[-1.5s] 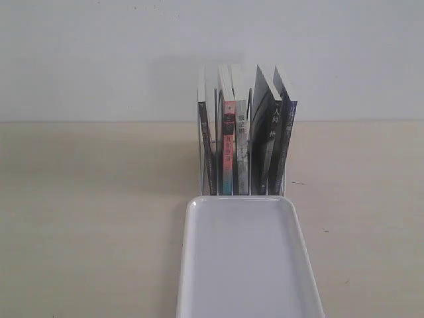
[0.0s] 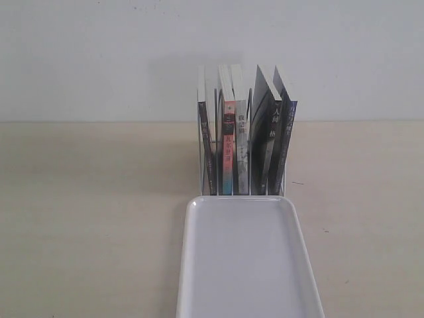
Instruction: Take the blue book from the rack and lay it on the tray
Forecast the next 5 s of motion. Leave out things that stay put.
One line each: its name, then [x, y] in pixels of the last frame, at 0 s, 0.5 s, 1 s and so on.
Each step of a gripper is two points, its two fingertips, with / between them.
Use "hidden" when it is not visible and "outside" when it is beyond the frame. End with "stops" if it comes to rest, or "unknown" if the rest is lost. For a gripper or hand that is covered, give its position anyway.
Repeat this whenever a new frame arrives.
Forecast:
robot's right gripper: outside outside outside outside outside [379, 48]/[380, 49] [270, 57]/[270, 57] [266, 66]/[266, 66] [251, 79]/[276, 71] [251, 94]/[275, 86] [257, 104]/[264, 102]

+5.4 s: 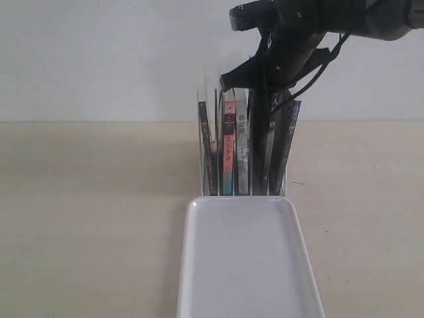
black book with white lettering: [264, 123] [267, 97] [267, 97] [266, 99] [262, 113] [259, 129] stops
robot's right gripper: [260, 91]/[266, 89] [267, 56]/[274, 54] [267, 56]/[274, 54] [266, 58]/[273, 57] [257, 80]/[263, 79] [246, 85]/[269, 81] [267, 57]/[273, 56] [231, 68]/[247, 67] [177, 75]/[199, 73] [175, 70]/[197, 68] [187, 92]/[208, 89]

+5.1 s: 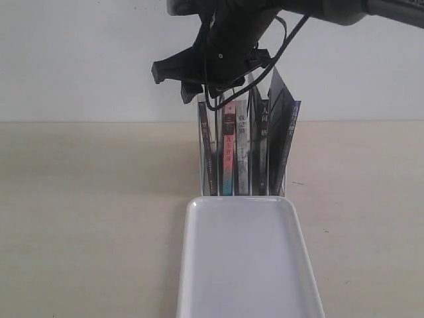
thin dark maroon book: [207, 132] [207, 132] [207, 132] [210, 132] [211, 102] [212, 104] [213, 106] [212, 129] [209, 131] stops
robot's right gripper: [184, 97]/[210, 93] [177, 95]/[209, 91] [185, 117]/[212, 115] [202, 112]/[208, 111] [205, 71]/[212, 71] [206, 74]/[213, 73] [206, 74]/[213, 73] [204, 101]/[211, 100] [193, 103]/[218, 98] [212, 49]/[240, 44] [274, 51]/[275, 50]

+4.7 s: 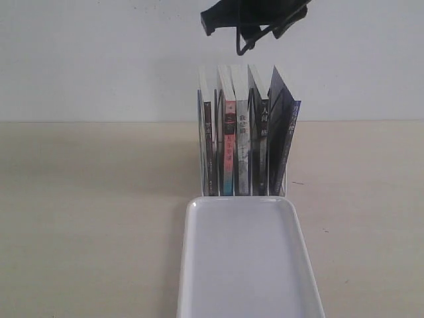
blue book with orange crescent: [284, 132] [284, 132] [284, 132] [284, 132] [284, 132] [284, 132] [284, 131] [286, 107] [290, 88] [299, 102] [316, 112]
robot's right gripper: [249, 43]/[275, 33] [304, 49]/[304, 49] [378, 70]/[378, 70] [284, 61]/[315, 60] [278, 91]/[307, 90] [278, 108]/[294, 107] [282, 109]/[289, 108] [284, 90]/[291, 90] [294, 58]/[302, 58] [297, 66]/[304, 66] [321, 75]/[329, 75]

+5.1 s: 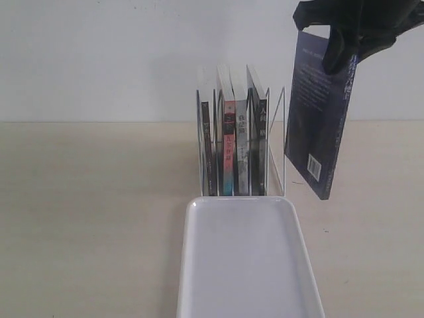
blue book with orange crescent: [320, 111] [366, 98] [356, 167] [286, 202] [246, 203] [244, 195] [239, 201] [234, 205] [239, 233] [248, 263] [250, 265]
robot's right gripper: [325, 67]/[333, 66] [389, 41]/[400, 41] [405, 137]/[416, 135] [307, 157]/[313, 149] [276, 188]/[273, 175] [274, 198]/[273, 186] [271, 211]/[270, 200] [261, 211]/[261, 201] [260, 244]/[268, 199] [279, 273]/[297, 219] [280, 201]/[281, 199]

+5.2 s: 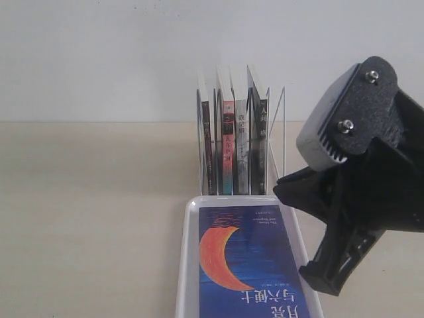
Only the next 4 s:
robot's right gripper: [279, 189]/[279, 188] [278, 187]/[279, 185] [312, 153]/[313, 152] outside outside outside outside stops

